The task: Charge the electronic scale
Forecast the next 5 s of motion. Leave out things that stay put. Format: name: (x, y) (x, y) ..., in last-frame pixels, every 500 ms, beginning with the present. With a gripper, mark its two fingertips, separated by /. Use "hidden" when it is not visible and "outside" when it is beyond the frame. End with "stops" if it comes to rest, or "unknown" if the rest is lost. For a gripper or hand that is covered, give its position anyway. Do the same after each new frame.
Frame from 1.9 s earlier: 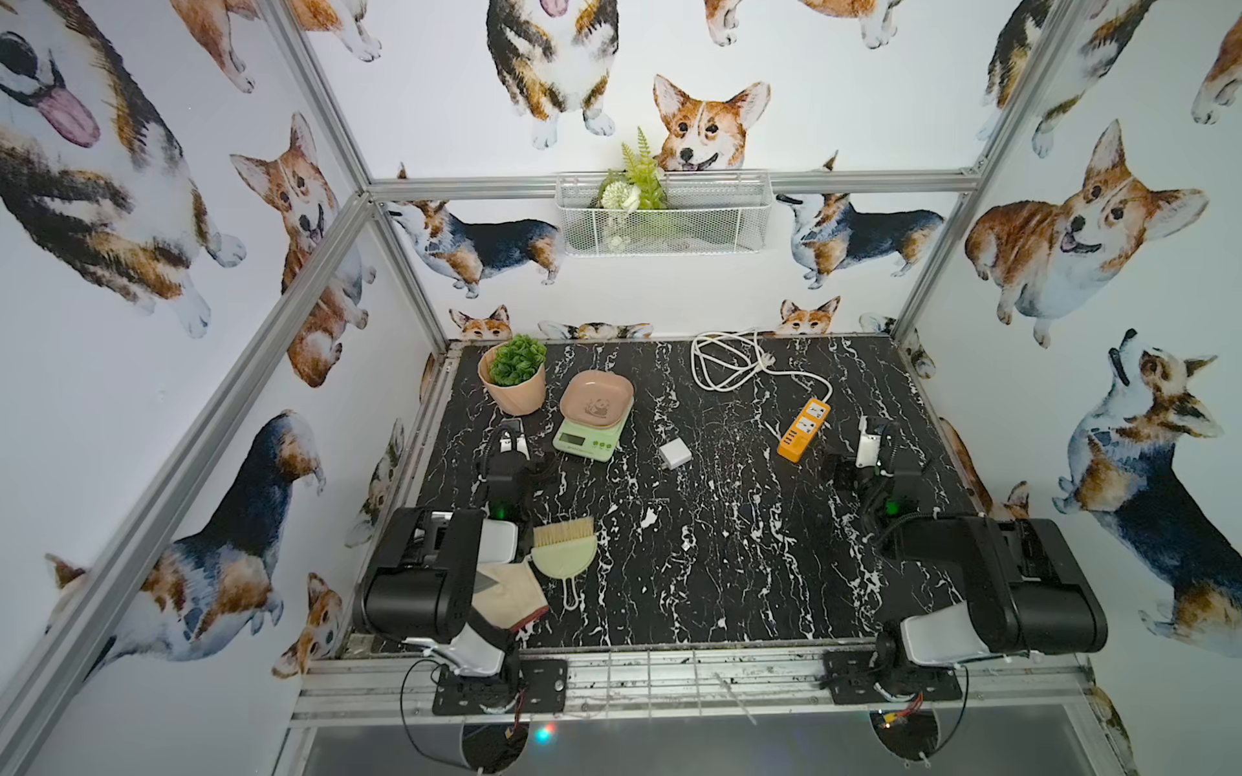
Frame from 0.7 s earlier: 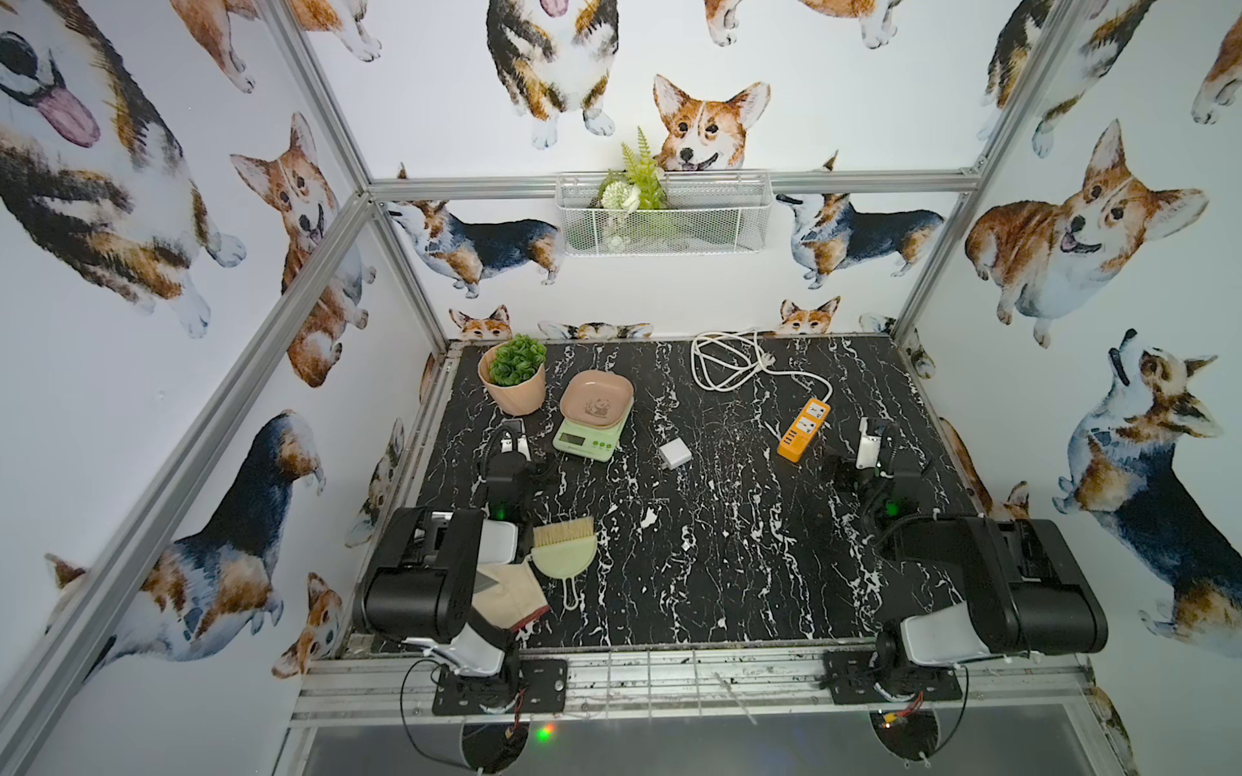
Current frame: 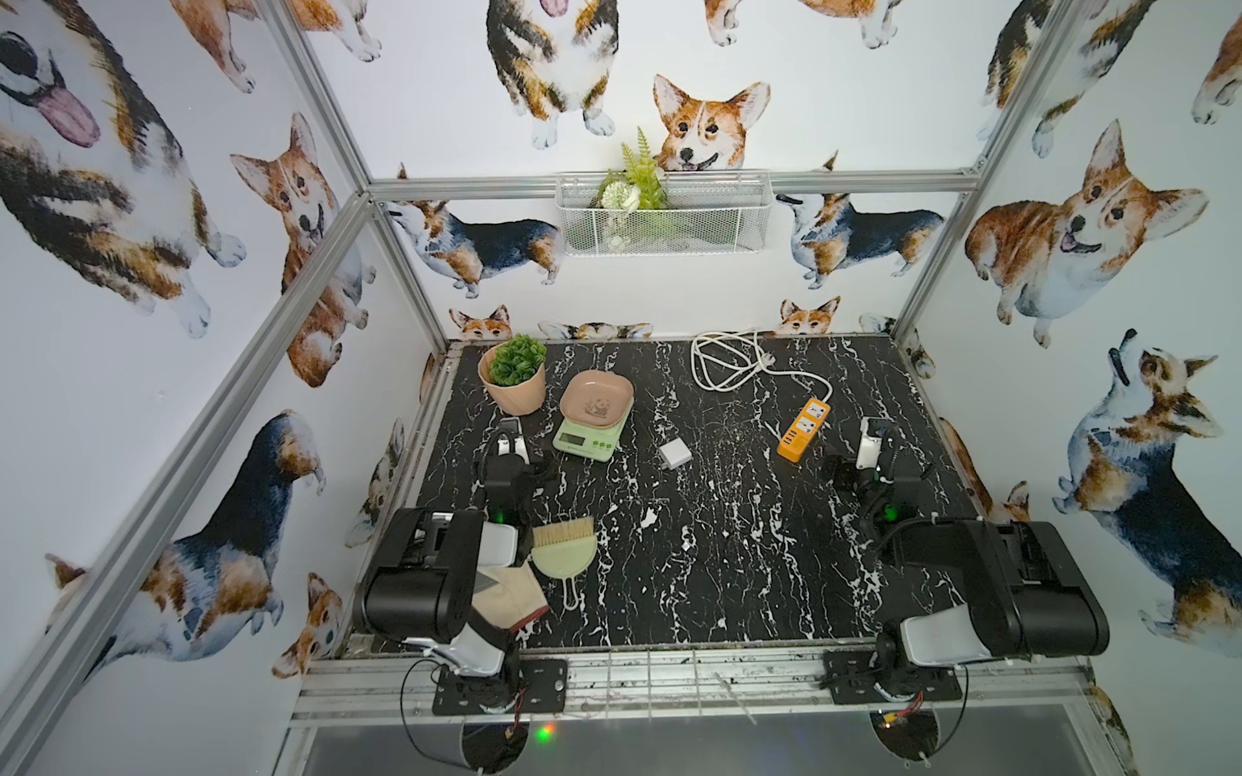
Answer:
left gripper: (499, 446)/(524, 446) (497, 444)/(524, 444) (560, 433)/(590, 436) (602, 424)/(635, 430) (584, 448)/(619, 448) (584, 454)/(618, 454) (586, 456)/(619, 456) (590, 459)/(622, 459) (624, 470)/(634, 483) (665, 489)/(664, 504) (701, 494)/(698, 508)
right gripper: (831, 464)/(852, 458) (831, 460)/(852, 454) (835, 451)/(853, 438) (801, 478)/(813, 459) (708, 545)/(710, 520) (691, 554)/(692, 531) (687, 560)/(688, 541) (688, 559)/(690, 549) (704, 548)/(706, 542) (724, 533)/(724, 527) (726, 528)/(726, 522)

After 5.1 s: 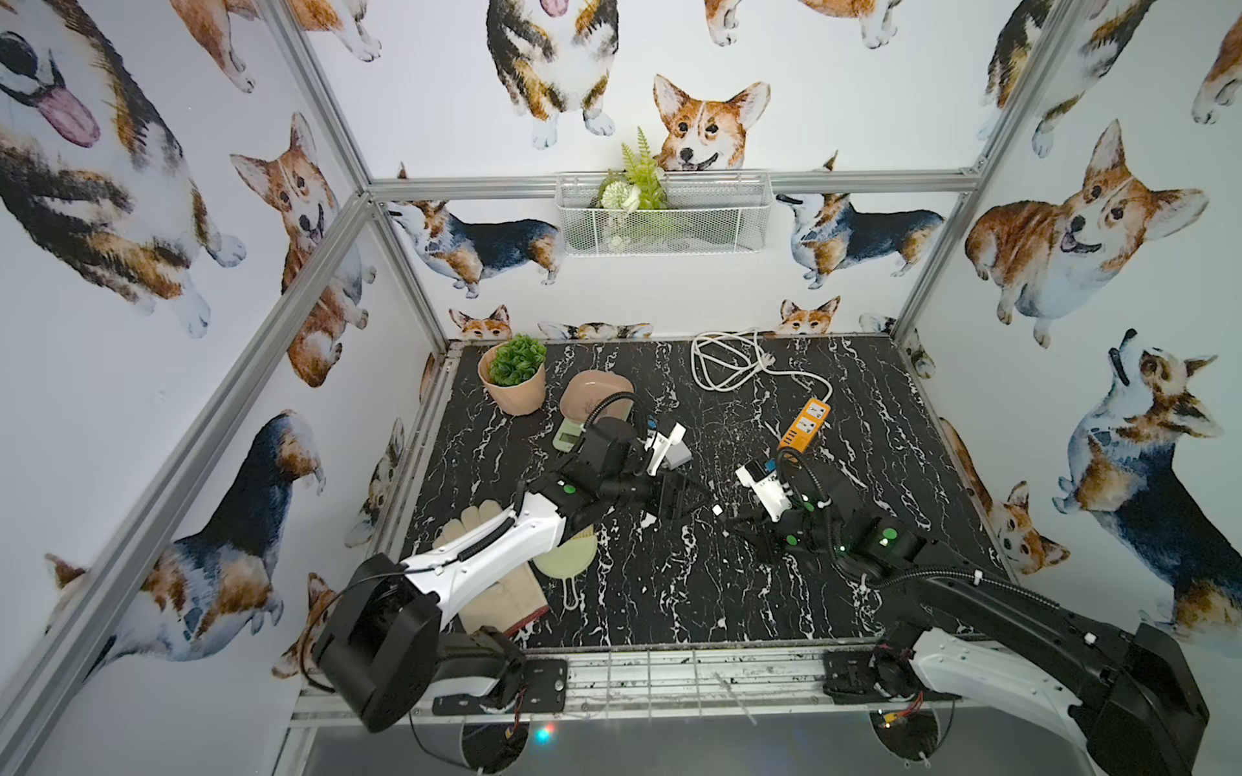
left gripper: (708, 495)/(704, 508) (718, 497)/(715, 507) (725, 498)/(722, 505) (724, 495)/(722, 501) (702, 479)/(701, 485) (691, 468)/(691, 473) (689, 464)/(689, 469) (687, 464)/(687, 469) (685, 462)/(685, 468) (685, 462)/(685, 468) (681, 451)/(685, 465)
right gripper: (726, 528)/(726, 522) (725, 525)/(725, 520) (724, 523)/(725, 516) (726, 518)/(728, 508) (734, 501)/(737, 485) (712, 499)/(718, 485) (702, 493)/(708, 481) stops

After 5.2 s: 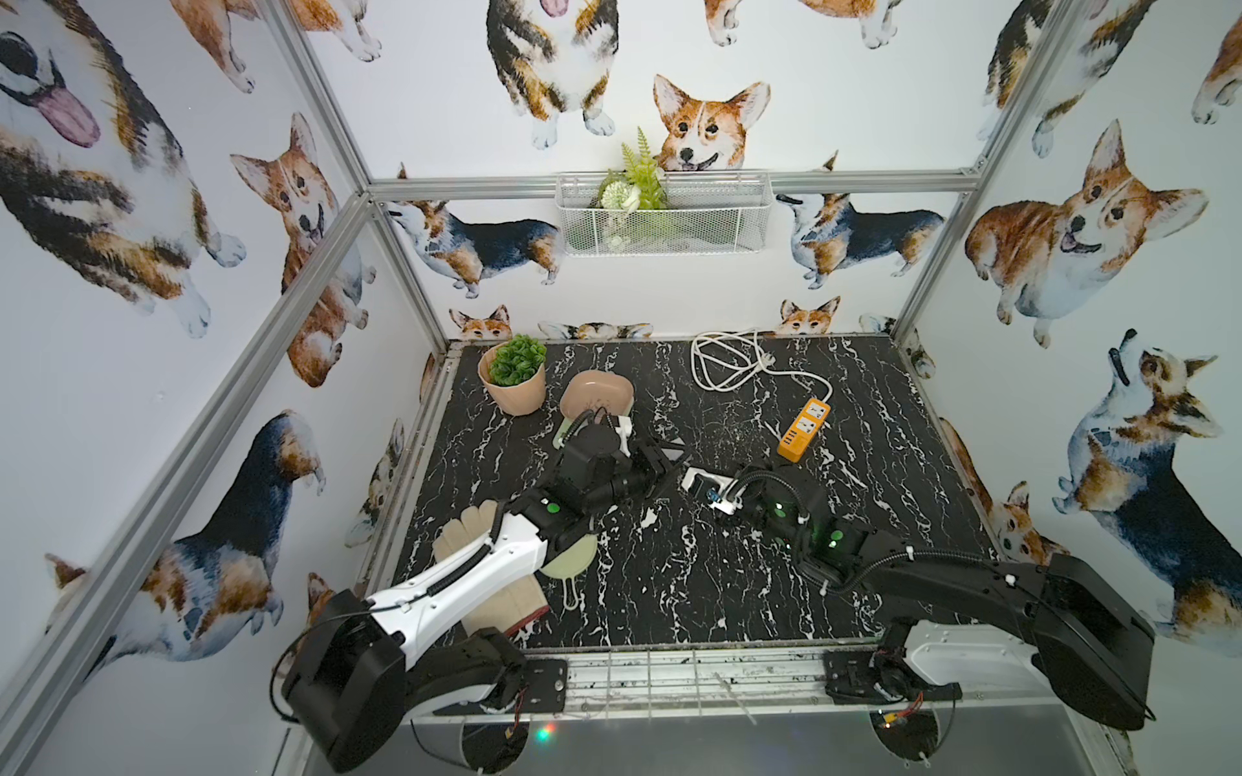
thin black USB cable: (699, 514) (705, 501) (712, 489) stops
right gripper: (697, 487)/(701, 479) (732, 474)/(734, 468) (755, 469)/(756, 462) (755, 469)/(755, 461) (755, 465)/(755, 457) (754, 460)/(754, 452) (741, 448)/(740, 440) (729, 452)/(727, 444) stops

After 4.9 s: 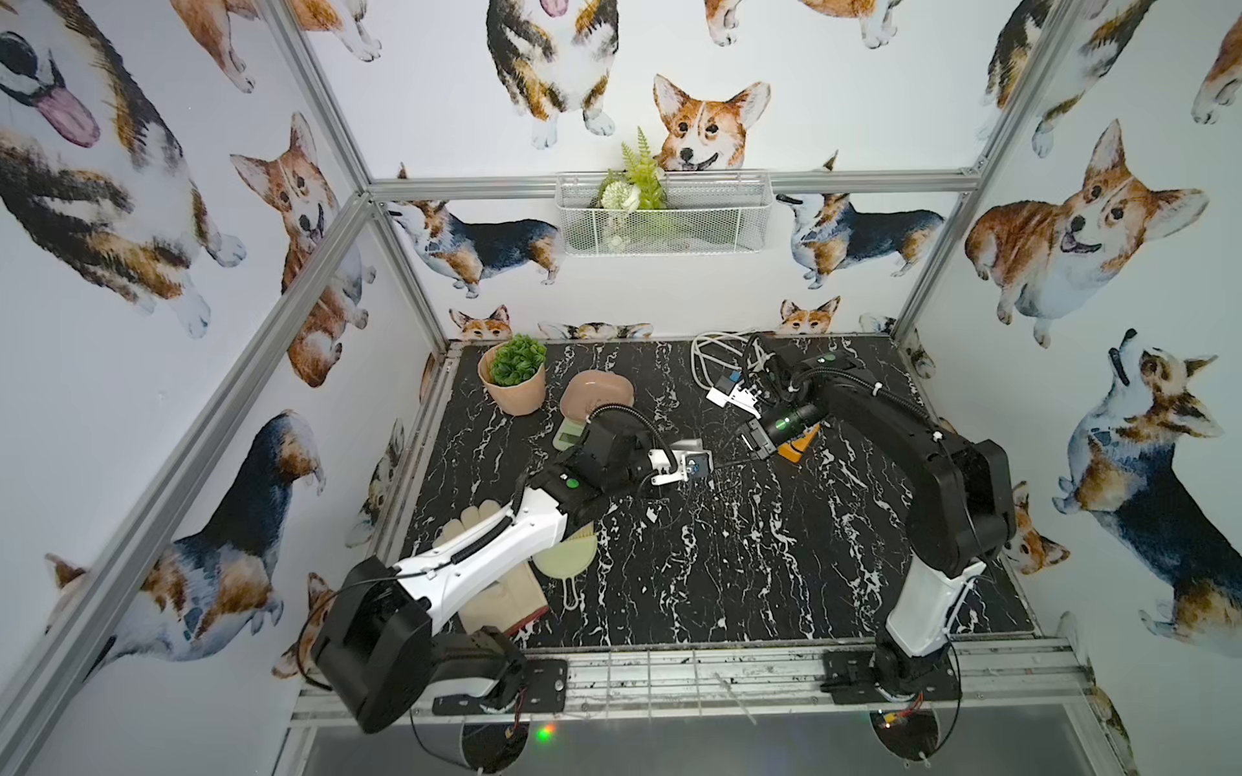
white charger block: (687, 448) (691, 454) (697, 460) (702, 461) (707, 465) (709, 471) (711, 467) (712, 460) stops
left gripper: (683, 442)/(687, 462) (687, 448)/(691, 468) (693, 454)/(697, 473) (698, 455)/(702, 475) (703, 459)/(707, 478) (705, 465)/(709, 484) (706, 461)/(711, 480) (706, 454)/(712, 474) stops

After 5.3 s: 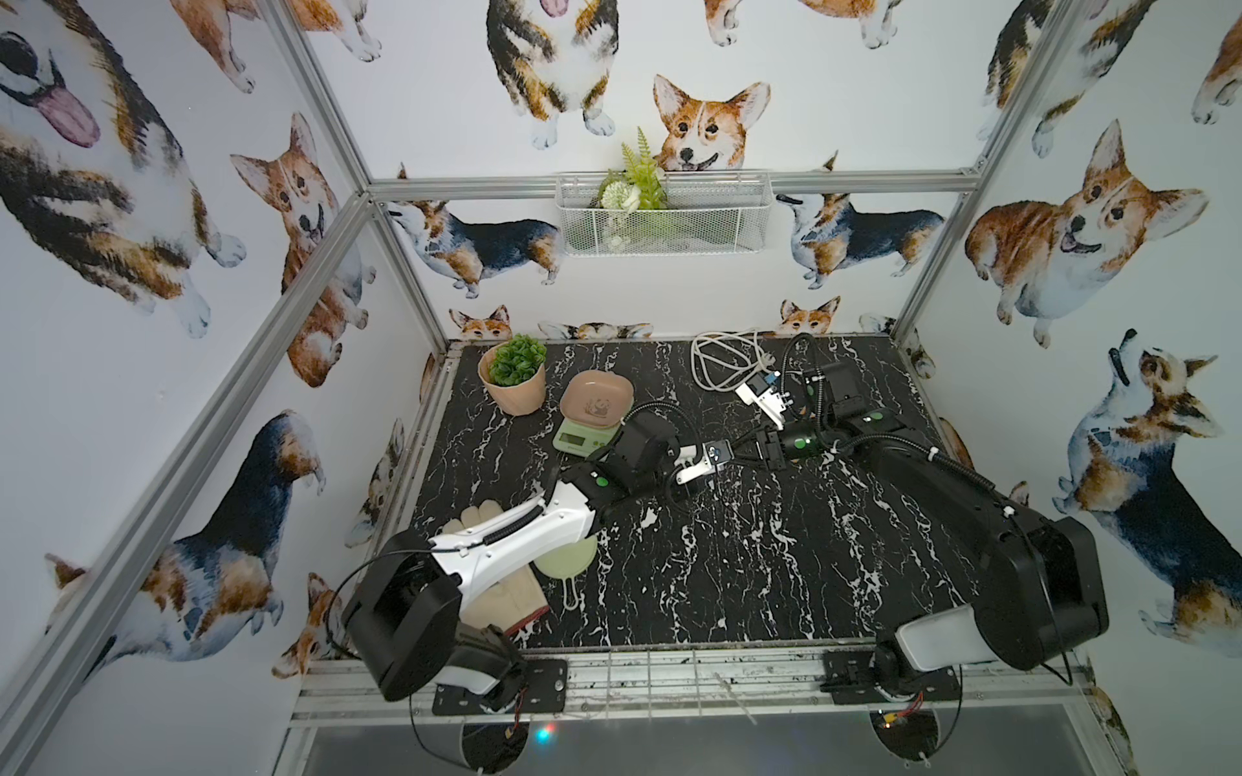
white charger block: (718, 452) (722, 450) (725, 448) (728, 445) (731, 443) (742, 436) (765, 428) (790, 430) (815, 432) (818, 423) (809, 411)
thin black USB cable: (710, 493) (710, 492) (710, 491) (710, 491) (710, 491) (713, 488) (722, 486) (733, 489) (743, 492) stops
left gripper: (712, 446)/(718, 466) (715, 444)/(721, 463) (718, 442)/(724, 461) (721, 440)/(727, 459) (723, 437)/(729, 458) (712, 439)/(721, 464) (689, 455)/(699, 481) (675, 476)/(686, 501) (661, 498)/(673, 520) (654, 510)/(666, 531) (651, 515)/(663, 536)
right gripper: (732, 462)/(728, 442) (731, 460)/(727, 441) (730, 459)/(726, 439) (730, 456)/(727, 438) (733, 453)/(729, 436) (746, 445)/(740, 428) (771, 434)/(762, 420) (796, 434)/(786, 422) (821, 433)/(810, 424) (825, 424)/(813, 416) (817, 413)/(803, 405)

